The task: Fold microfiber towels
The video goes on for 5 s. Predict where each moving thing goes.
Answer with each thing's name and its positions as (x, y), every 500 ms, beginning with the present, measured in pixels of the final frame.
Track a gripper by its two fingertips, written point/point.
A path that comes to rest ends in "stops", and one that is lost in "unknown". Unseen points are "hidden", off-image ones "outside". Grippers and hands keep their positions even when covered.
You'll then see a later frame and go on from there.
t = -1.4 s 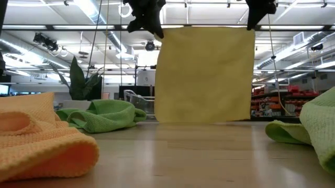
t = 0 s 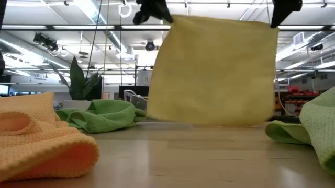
yellow microfiber towel: (214, 73) (216, 76) (216, 78) (215, 78) (215, 78) (215, 78) (213, 77) (213, 78) (225, 86) (231, 99) (232, 109)
robot's left gripper: (172, 23)/(172, 23) (166, 33)/(166, 33) (171, 38)/(171, 38) (172, 37)/(172, 37) (173, 37)/(173, 37) (173, 37)/(173, 37) (171, 34)/(171, 34) (165, 40)/(165, 40) (165, 39)/(165, 38) (169, 56)/(169, 56) (165, 87)/(165, 87)
robot's right gripper: (273, 29)/(273, 29) (268, 34)/(268, 34) (265, 39)/(265, 39) (262, 39)/(262, 39) (262, 39)/(262, 39) (261, 39)/(262, 39) (260, 38)/(260, 38) (263, 38)/(263, 38) (303, 46)/(303, 46) outside (319, 90)/(319, 90)

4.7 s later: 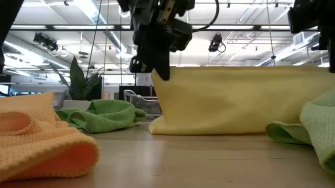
yellow microfiber towel: (234, 105) (230, 111) (225, 116) (221, 120) (218, 122) (216, 124) (215, 125) (215, 125) (215, 125) (215, 125) (222, 124)
robot's left gripper: (162, 80)/(162, 80) (164, 92)/(164, 92) (150, 107)/(150, 107) (152, 109)/(153, 109) (151, 110)/(155, 108) (142, 111)/(150, 108) (128, 93)/(134, 91) (137, 91)/(147, 88) (127, 102)/(135, 103) (131, 106)/(139, 107) (139, 106)/(145, 106)
robot's right gripper: outside (298, 97)/(298, 97) (275, 100)/(275, 100) (271, 113)/(272, 113) (266, 112)/(269, 112) (258, 98)/(260, 99) (255, 77)/(256, 80) (255, 88)/(255, 89) (262, 112)/(262, 112) (266, 128)/(266, 128) (264, 125)/(264, 125)

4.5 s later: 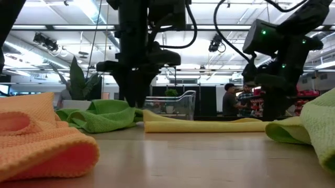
yellow microfiber towel: (215, 125) (222, 124) (225, 123) stops
robot's left gripper: (131, 107)/(139, 107) (138, 106)/(144, 106) (163, 103)/(168, 103) (166, 103)/(170, 103) (174, 105)/(175, 105) (197, 91)/(198, 90) (199, 74)/(200, 73) (186, 83)/(187, 83) (148, 62)/(148, 62) (147, 61)/(148, 60) (154, 88)/(155, 87)
robot's right gripper: (266, 127)/(266, 127) (264, 125)/(264, 125) (262, 117)/(262, 117) (253, 89)/(253, 89) (252, 66)/(253, 67) (253, 66)/(253, 67) (253, 66)/(253, 67) (254, 64)/(254, 65) (252, 59)/(252, 60) (253, 58)/(254, 59) (254, 58)/(255, 59)

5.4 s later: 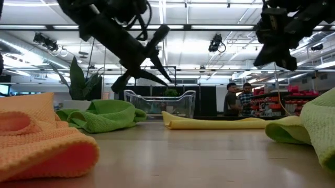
yellow microfiber towel: (225, 123) (225, 123) (225, 123) (225, 123) (225, 123) (230, 123) (240, 123) (239, 123) (239, 122) (235, 121) (232, 122)
darker green microfiber towel: (101, 116) (100, 117) (99, 118) (100, 119) (102, 119) (107, 119) (118, 119) (120, 118) stops
robot's left gripper: (167, 87)/(171, 83) (167, 114)/(170, 111) (156, 123)/(161, 120) (162, 129)/(172, 123) (162, 133)/(174, 126) (168, 136)/(179, 128) (184, 132)/(187, 130) (185, 121)/(185, 121) (192, 107)/(192, 107) (201, 91)/(202, 91) (173, 117)/(177, 115)
robot's right gripper: (255, 65)/(255, 66) (262, 81)/(263, 82) (259, 82)/(262, 86) (257, 80)/(261, 84) (250, 73)/(252, 78) (248, 71)/(250, 76) (248, 71)/(251, 76) (250, 72)/(253, 77) (277, 95)/(279, 96) (279, 117)/(279, 117) (277, 119)/(277, 119)

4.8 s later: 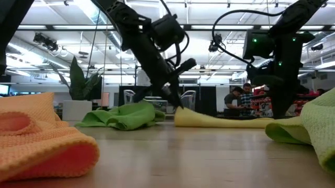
robot's left gripper: (180, 110)/(182, 109) (167, 121)/(176, 117) (162, 127)/(175, 122) (164, 127)/(173, 123) (165, 127)/(174, 124) (165, 127)/(174, 124) (164, 128)/(172, 125) stops
robot's right gripper: (277, 119)/(277, 119) (273, 118)/(274, 119) (268, 103)/(272, 106) (272, 99)/(279, 102) (286, 117)/(296, 120) (283, 126)/(292, 129) (279, 122)/(288, 125) (284, 123)/(292, 126) (281, 124)/(289, 127) (280, 125)/(288, 129) (275, 124)/(284, 128)

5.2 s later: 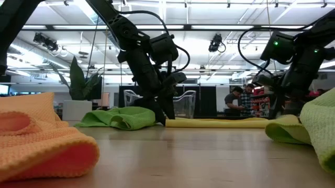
yellow microfiber towel: (228, 123) (226, 122) (224, 122) (222, 119) (215, 115) (202, 113) (193, 112) (189, 112) (184, 113) (181, 113) (180, 113)
robot's left gripper: (162, 128)/(170, 125) (162, 128)/(168, 125) (162, 128)/(168, 126) (162, 128)/(167, 126) (162, 127)/(166, 125) (165, 126)/(168, 125) (154, 111)/(157, 110) (134, 95)/(137, 95) (134, 71)/(137, 71) (136, 69)/(138, 69) (138, 68)/(140, 67)
robot's right gripper: (272, 125)/(280, 129) (263, 125)/(271, 130) (264, 126)/(264, 127) (248, 110)/(249, 110) (235, 93)/(235, 93) (204, 90)/(204, 90) (191, 98)/(191, 98) (178, 100)/(178, 100) (173, 98)/(173, 98) (171, 95)/(172, 97) (168, 92)/(173, 98)

